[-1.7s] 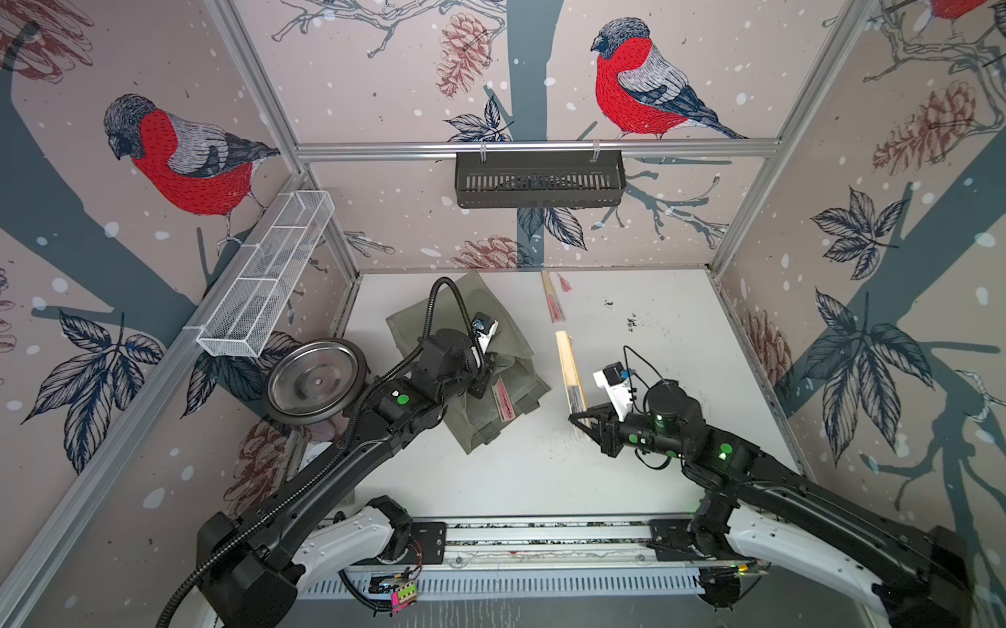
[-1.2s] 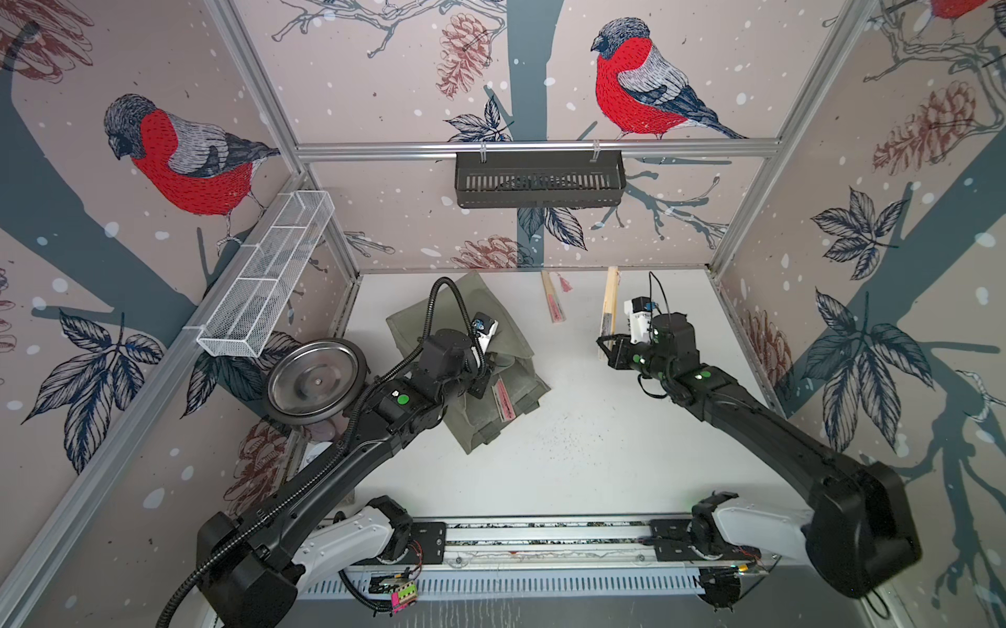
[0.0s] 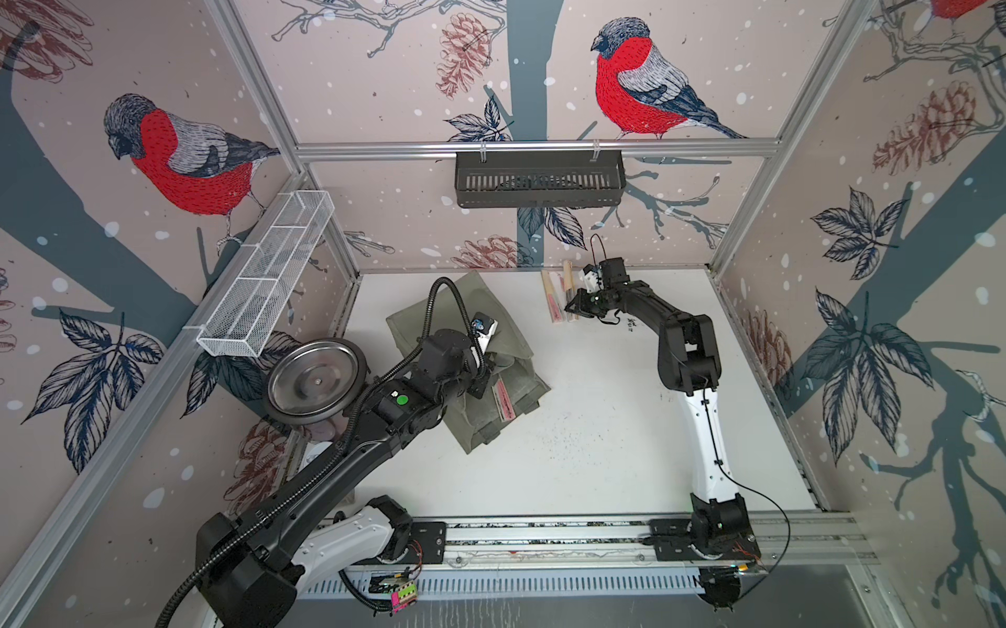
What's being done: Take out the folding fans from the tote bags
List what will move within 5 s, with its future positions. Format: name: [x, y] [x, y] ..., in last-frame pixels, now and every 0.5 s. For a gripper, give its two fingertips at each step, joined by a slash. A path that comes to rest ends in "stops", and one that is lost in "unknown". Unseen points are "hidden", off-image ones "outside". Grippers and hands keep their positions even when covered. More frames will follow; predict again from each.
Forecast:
robot's right gripper: [565, 310]/[566, 310] [556, 311]/[558, 312] [555, 306]/[563, 311] [568, 303]/[579, 307] [576, 321]/[588, 324] [561, 390]/[572, 387] [531, 435]/[540, 428] [501, 418]/[512, 414] [497, 403]/[508, 402] stops

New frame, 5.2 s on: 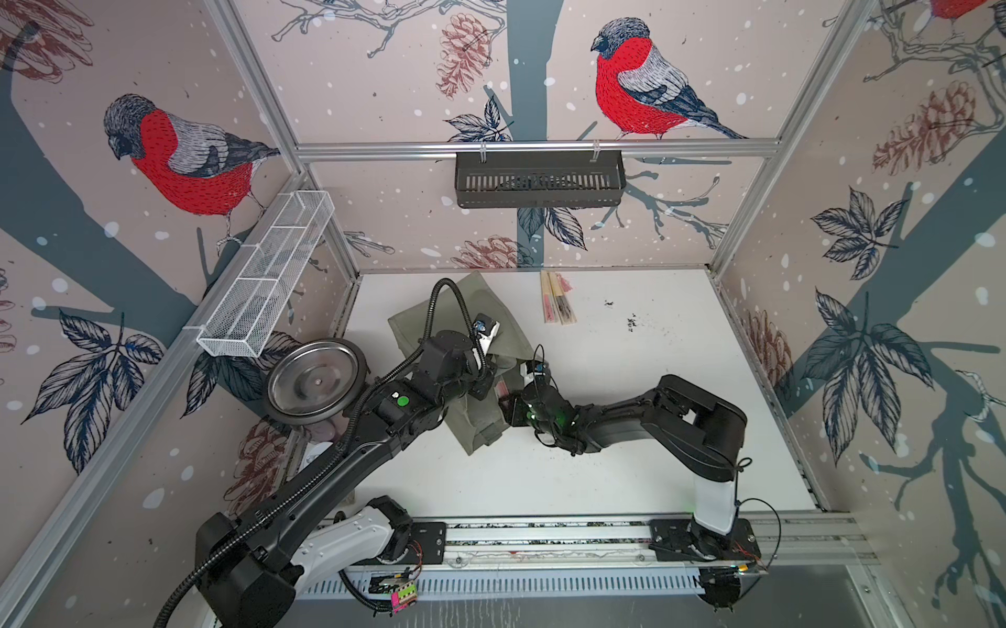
pink bamboo folding fan: [500, 391] [494, 392] [484, 396] [486, 400] [495, 410] [513, 426] [537, 427] [560, 428] [586, 397] [606, 351] [605, 316]
robot's right gripper: [499, 402]/[512, 402] [488, 407]/[498, 409] [477, 409]/[483, 412] [482, 414]/[484, 415] [492, 426]/[494, 427] [522, 453]/[524, 453] [550, 457]/[552, 456] [576, 463]/[577, 462] [594, 431]/[596, 431] [612, 377]/[614, 378] [603, 340]/[605, 340]

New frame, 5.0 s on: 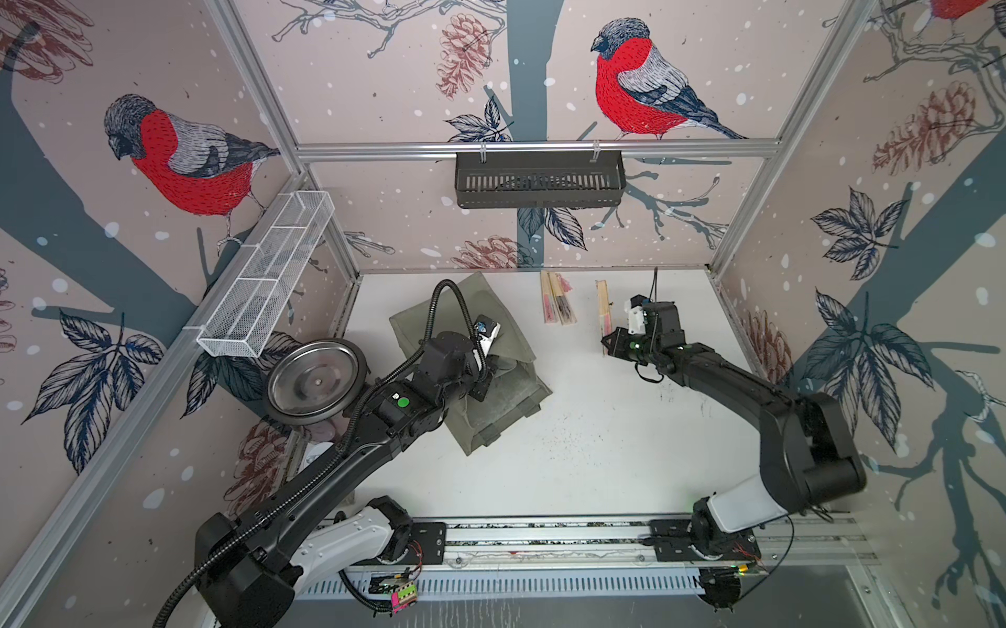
pink bamboo folding fan: [605, 316] [587, 300] [578, 295] stops
robot's right gripper: [603, 340]/[605, 340] [586, 316]/[588, 316] [577, 312]/[579, 312] [572, 311]/[578, 314] [585, 309]/[595, 313] [582, 343]/[592, 344] [551, 409]/[559, 406] [509, 426]/[518, 425] [473, 422]/[479, 424] [474, 403]/[479, 408] [464, 396]/[468, 401]

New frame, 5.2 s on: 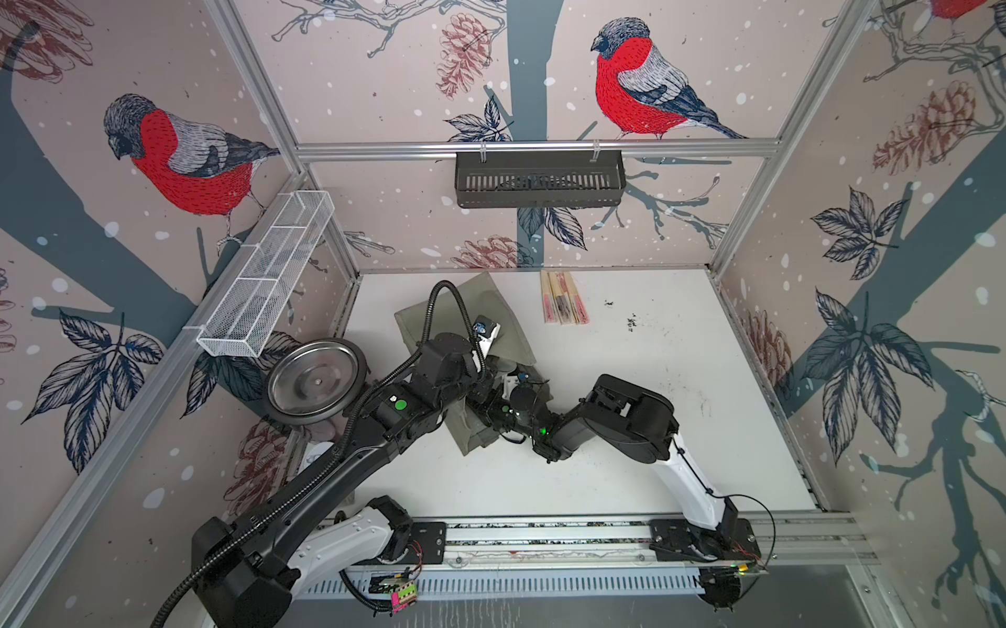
robot's right gripper: [462, 394]/[465, 400] [454, 389]/[456, 394] [452, 382]/[455, 386] [462, 389]/[463, 390] [474, 398]/[476, 401] [460, 385]/[464, 391] [457, 379]/[459, 383] [453, 372]/[456, 378] [454, 375]/[455, 377] [472, 391]/[473, 393] [489, 409]/[493, 414]

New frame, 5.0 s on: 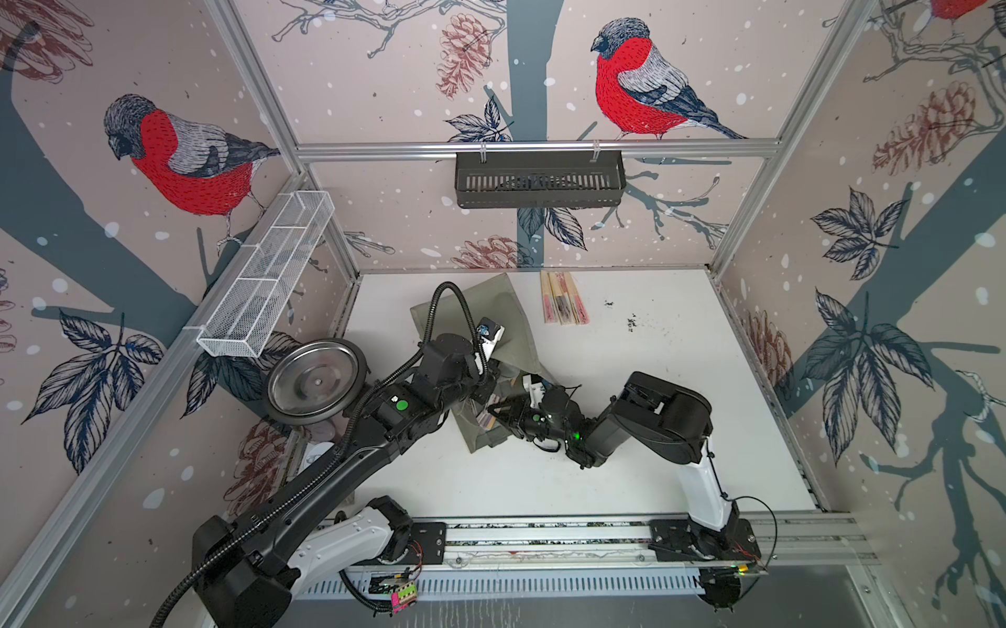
purple bamboo folding fan: [489, 403] [488, 402] [486, 401] [486, 400] [484, 400] [483, 400] [485, 401] [492, 404] [510, 414] [537, 422] [578, 384]
robot's right gripper: [489, 409]/[494, 415] [488, 409]/[493, 414] [485, 411]/[488, 414] [494, 415]/[500, 418] [481, 406]/[490, 411] [484, 411]/[487, 412] [485, 412]/[487, 412] [494, 412]/[494, 413] [513, 431]/[513, 432] [537, 453]/[538, 452] [579, 413]/[581, 412]

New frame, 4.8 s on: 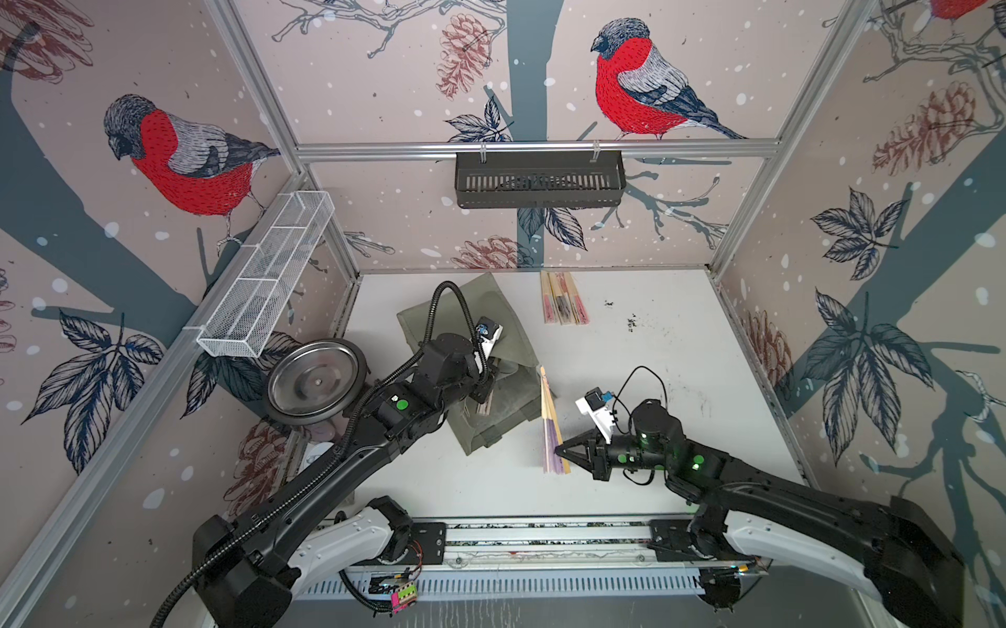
purple bamboo folding fan: [552, 421] [608, 341] [614, 309] [603, 299] stops
robot's right gripper: [557, 449]/[558, 448] [609, 364]/[611, 364] [614, 317]/[616, 317] [604, 299]/[606, 299] [590, 310]/[600, 307] [598, 284]/[610, 283] [600, 295]/[606, 295] stops

